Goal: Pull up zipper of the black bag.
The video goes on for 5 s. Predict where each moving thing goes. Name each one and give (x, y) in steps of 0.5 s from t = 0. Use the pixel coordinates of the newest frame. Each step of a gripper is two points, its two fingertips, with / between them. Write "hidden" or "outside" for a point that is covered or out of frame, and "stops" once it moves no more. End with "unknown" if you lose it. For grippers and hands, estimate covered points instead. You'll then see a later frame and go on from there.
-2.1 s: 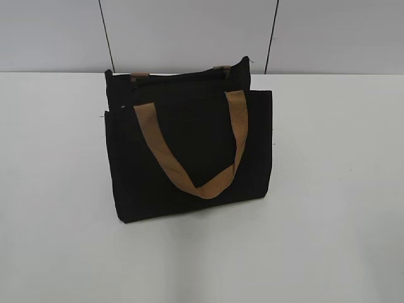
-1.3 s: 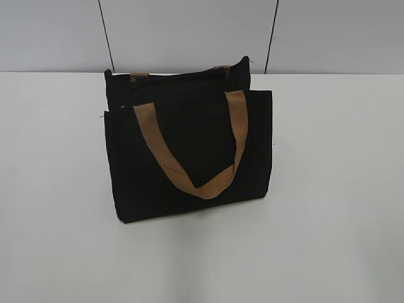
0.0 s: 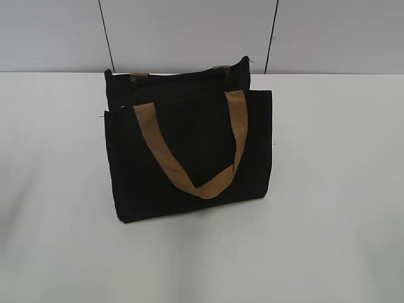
metal zipper pull: hidden hidden hidden hidden (117, 99) (103, 89) (109, 82) (115, 83) (113, 75) (113, 74) hidden
robot's left gripper: outside (45, 139)/(63, 147) (94, 154)/(103, 165) (123, 155)/(130, 166) (135, 140)/(135, 141) (114, 112)/(115, 113) (88, 81)/(89, 82) (73, 55)/(75, 56) (66, 34)/(68, 35) (67, 32)/(69, 33) (71, 34)/(72, 35)
robot's right gripper: outside outside outside outside outside outside outside (309, 79)/(347, 58) (130, 72)/(156, 53) (109, 83)/(127, 68) (106, 86)/(123, 76)

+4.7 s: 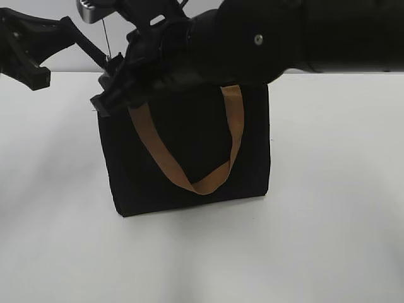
black tote bag with brown handles: (186, 136) (187, 137) (187, 137) (187, 137) (187, 137) (187, 137) (187, 138) (189, 139) stops
metal zipper pull: (112, 74) hidden hidden (117, 77) (114, 74) hidden hidden hidden (169, 83) (216, 83) (244, 82)
robot's left gripper: (69, 32)/(70, 33) (71, 34)/(72, 35) (72, 34)/(73, 35) (72, 34)/(73, 35) (72, 34)/(73, 35) (73, 33)/(74, 34) (74, 35)/(75, 36) (61, 57)/(62, 58) (56, 83)/(57, 83) (56, 85)/(57, 85) (58, 89)/(60, 90)
robot's right gripper: (107, 84)/(125, 70) (95, 96)/(110, 86) (91, 100)/(107, 92) (84, 67)/(107, 56) (112, 89)/(128, 80) (108, 94)/(118, 89) (111, 79)/(111, 79) (144, 90)/(144, 90) (171, 94)/(171, 94) (247, 84)/(247, 84) (274, 89)/(275, 88)

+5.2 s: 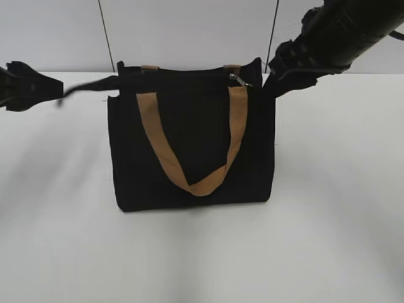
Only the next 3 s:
robot's left gripper: (35, 88)/(61, 90) outside/(36, 79) (22, 116)/(61, 130) outside outside stops
robot's right gripper: (265, 92)/(288, 81) (273, 80)/(303, 57) (312, 80)/(346, 53) outside outside stops

